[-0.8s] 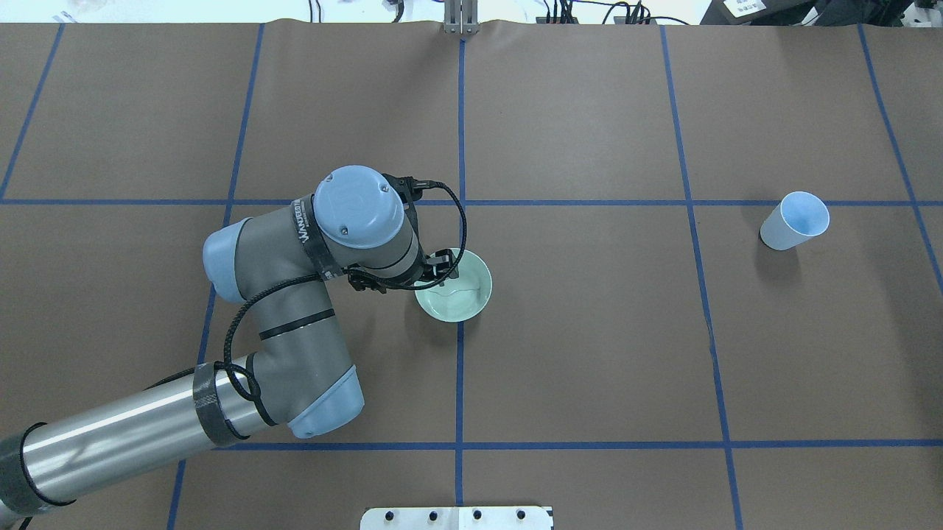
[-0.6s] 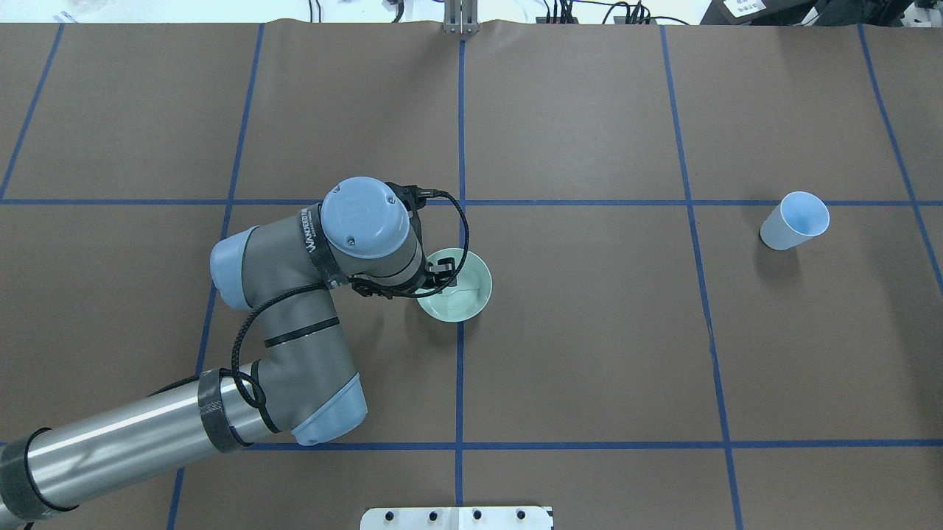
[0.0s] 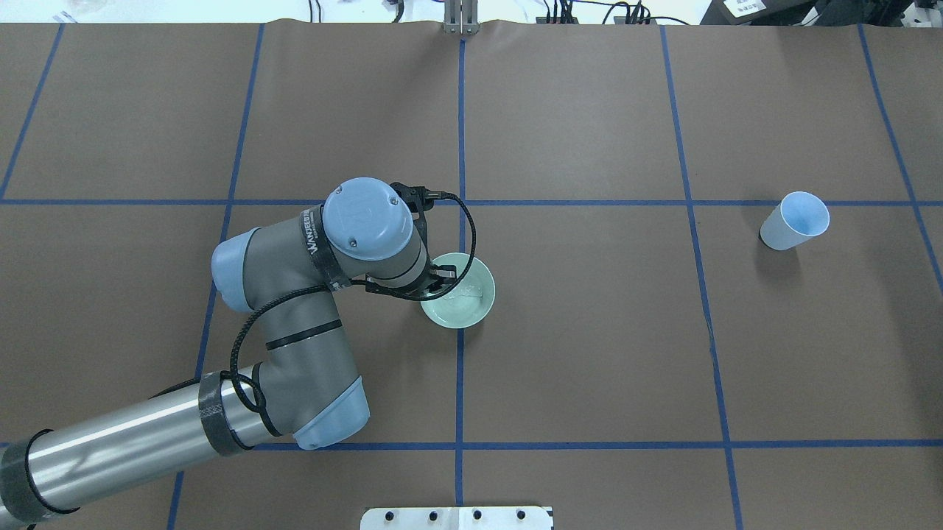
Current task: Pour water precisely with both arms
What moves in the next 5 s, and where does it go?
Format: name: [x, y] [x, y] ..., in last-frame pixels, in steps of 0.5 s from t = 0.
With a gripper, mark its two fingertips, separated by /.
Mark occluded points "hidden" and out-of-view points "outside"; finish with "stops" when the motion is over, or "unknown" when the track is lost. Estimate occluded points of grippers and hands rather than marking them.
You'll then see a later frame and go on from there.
pale green bowl: [457, 292] [404, 275] [348, 258] [187, 240] [103, 241] [78, 249] [79, 255] [80, 258] stops
robot's left gripper: [422, 293]/[424, 293] [419, 275]/[420, 275] [311, 255]/[312, 255] [150, 226]/[151, 227] [51, 228]/[52, 228] [47, 238]/[48, 238] [46, 243]/[47, 243] [45, 245]/[51, 248] [29, 228]/[57, 240] outside outside

